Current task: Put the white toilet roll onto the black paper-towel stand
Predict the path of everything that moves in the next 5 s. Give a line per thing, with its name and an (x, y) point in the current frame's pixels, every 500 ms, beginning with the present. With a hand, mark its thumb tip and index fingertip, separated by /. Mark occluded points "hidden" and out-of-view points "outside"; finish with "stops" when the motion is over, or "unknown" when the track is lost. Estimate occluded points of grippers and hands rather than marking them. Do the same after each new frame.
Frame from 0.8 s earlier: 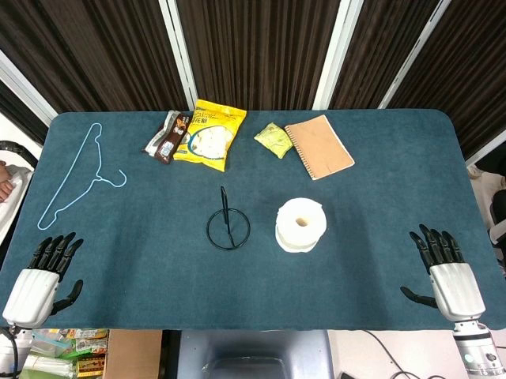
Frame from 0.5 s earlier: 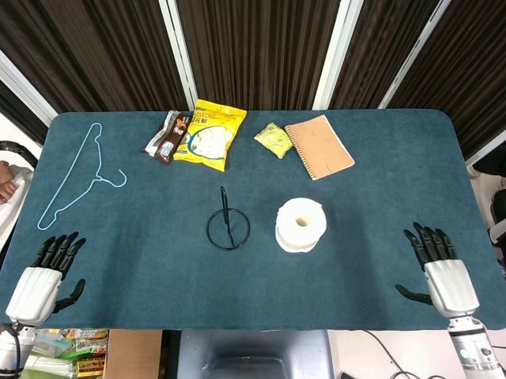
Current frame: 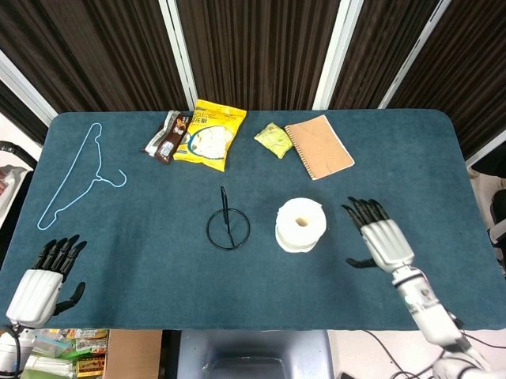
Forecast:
white toilet roll: (300, 225) (300, 225) (300, 225) (300, 226) (302, 225) (288, 198) (242, 187) (219, 180) (220, 191) (226, 192) (229, 218)
right robot hand: (346, 260)/(342, 205) (316, 249)/(308, 196) (306, 249)/(299, 197) (298, 249)/(291, 200) (299, 244)/(295, 199) (284, 223)/(281, 166) (241, 215)/(235, 152) (215, 208)/(209, 146) (213, 214)/(213, 158) (221, 216)/(217, 146) (226, 216)/(223, 149)

